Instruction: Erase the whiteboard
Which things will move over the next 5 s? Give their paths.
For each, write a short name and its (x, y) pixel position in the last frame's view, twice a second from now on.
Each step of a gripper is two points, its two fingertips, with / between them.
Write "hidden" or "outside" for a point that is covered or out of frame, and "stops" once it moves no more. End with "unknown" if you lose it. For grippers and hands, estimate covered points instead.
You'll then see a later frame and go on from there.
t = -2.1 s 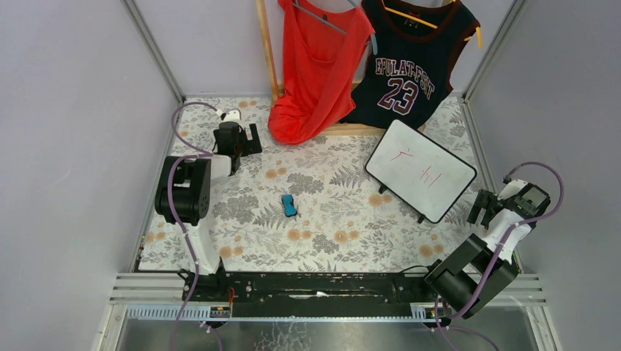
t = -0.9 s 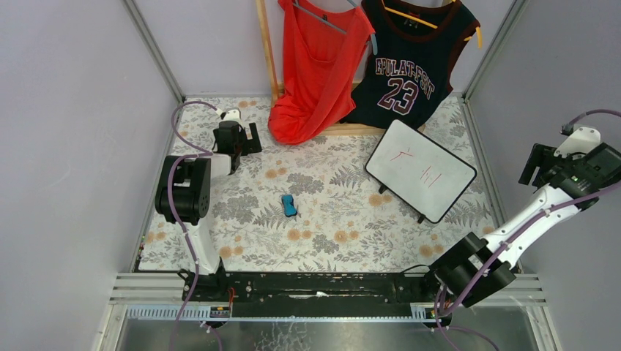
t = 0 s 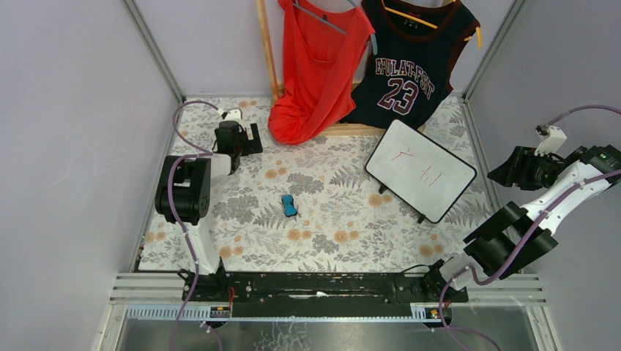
robot's left gripper: (234, 145)/(258, 141) (247, 123)/(270, 121) (285, 116)/(306, 118) (297, 135)/(306, 136) (295, 139)/(307, 141) (293, 156)/(305, 157) (295, 161)/(306, 162) (295, 173)/(306, 174) (296, 177)/(307, 178) (294, 183)/(307, 182) (291, 198)/(303, 196)
robot's right gripper: (489, 174)/(504, 175) (489, 175)/(503, 176) (483, 177)/(494, 178) (469, 174)/(479, 173) (462, 174)/(470, 173) (459, 172)/(463, 172) (460, 170)/(460, 170) (460, 172)/(460, 172) (463, 177)/(463, 177) (467, 182)/(467, 182) (467, 182)/(467, 182)

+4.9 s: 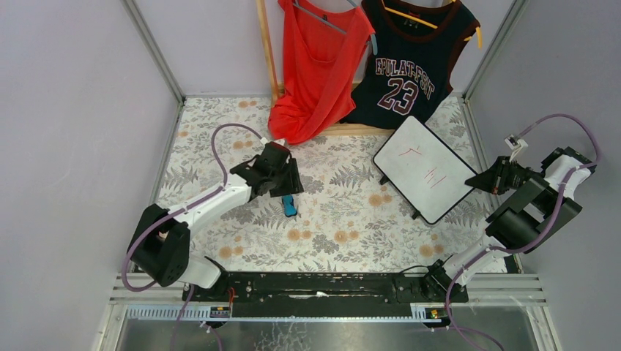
blue eraser: (289, 206) (289, 206) (289, 206) (289, 206) (289, 206) (302, 195) (352, 170) (398, 161) (427, 175) (447, 188) (444, 180)
robot's left gripper: (291, 192)/(303, 190) (284, 211)/(298, 207) (282, 208)/(297, 204) (282, 206)/(296, 203) (285, 206)/(294, 204) (294, 203)/(295, 203) (351, 169)/(352, 170) (395, 161)/(396, 162) (425, 173)/(425, 174) (443, 183)/(444, 184) (447, 174)/(447, 175)

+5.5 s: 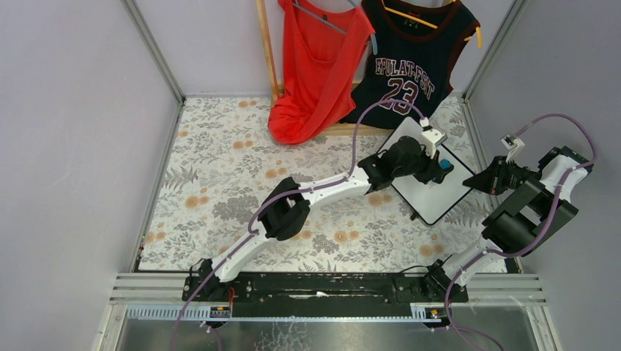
blue eraser: (441, 171) (422, 153) (435, 173) (443, 194) (426, 169) (415, 160) (435, 190) (430, 192) (407, 168) (418, 173) (437, 194)
robot's left gripper: (436, 165)/(437, 166) (415, 147)/(416, 148) (431, 168)/(432, 169) (440, 190)/(441, 191) (419, 164)/(420, 164) (409, 156)/(410, 157) (433, 191)/(434, 192) (426, 194)/(427, 195) (406, 167)/(406, 167) (405, 159)/(406, 160) (433, 191)/(434, 192)

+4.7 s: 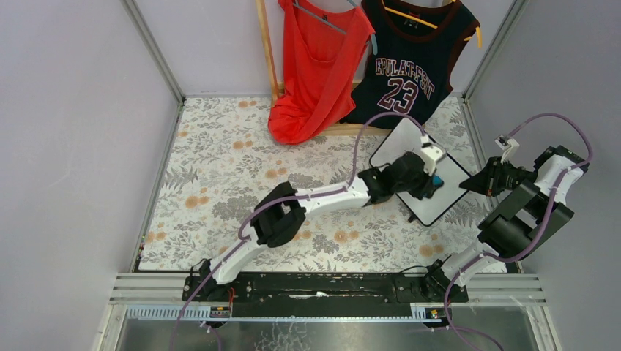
blue eraser: (433, 186) (433, 189) (415, 171) (405, 165) (423, 188) (429, 195) (418, 175) (397, 155) (383, 142) (398, 152) (410, 157)
robot's left gripper: (427, 181)/(428, 182) (426, 183)/(427, 184) (411, 167)/(412, 168) (397, 159)/(398, 160) (421, 188)/(422, 189) (424, 190)/(425, 191) (412, 171)/(413, 172) (385, 146)/(386, 147) (380, 143)/(381, 143) (392, 146)/(393, 146) (411, 159)/(412, 159)

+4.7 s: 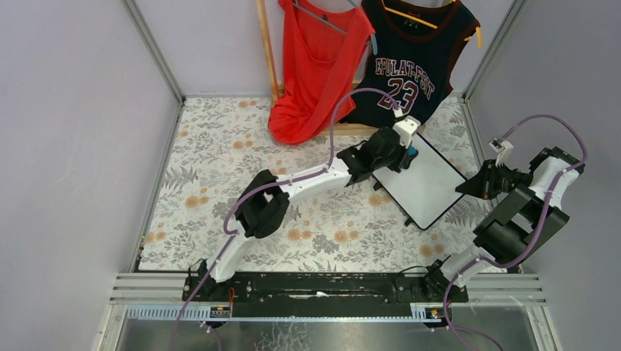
blue eraser: (408, 157) (411, 158) (403, 153) (400, 159) (404, 172) (391, 165) (379, 160) (374, 145) (326, 156) (286, 177) (275, 189)
robot's left gripper: (403, 154)/(404, 155) (409, 158)/(410, 158) (397, 148)/(398, 149) (392, 149)/(393, 149) (400, 171)/(401, 171) (383, 162)/(384, 162) (373, 157)/(374, 157) (370, 147)/(371, 147) (328, 151)/(329, 151) (281, 174)/(283, 174) (272, 188)/(275, 188)

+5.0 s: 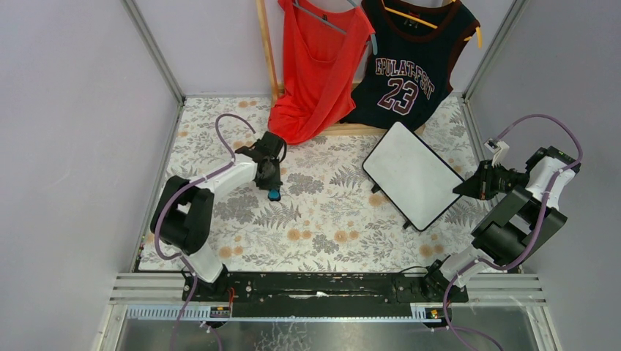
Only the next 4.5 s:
robot's left gripper: (273, 188)/(275, 188) (273, 189)/(282, 188) (270, 175)/(285, 173) (278, 167)/(302, 163) (279, 167)/(303, 164) (278, 169)/(302, 166) (278, 165)/(302, 161) (273, 162)/(298, 157) (265, 161)/(290, 154) unknown
robot's right gripper: (454, 190)/(454, 190) (454, 190)/(454, 190) (454, 190)/(454, 190) (454, 190)/(454, 190) (453, 199)/(461, 196) (458, 190)/(470, 186) (472, 173)/(491, 173) (475, 186)/(498, 191) (468, 197)/(496, 205) unknown

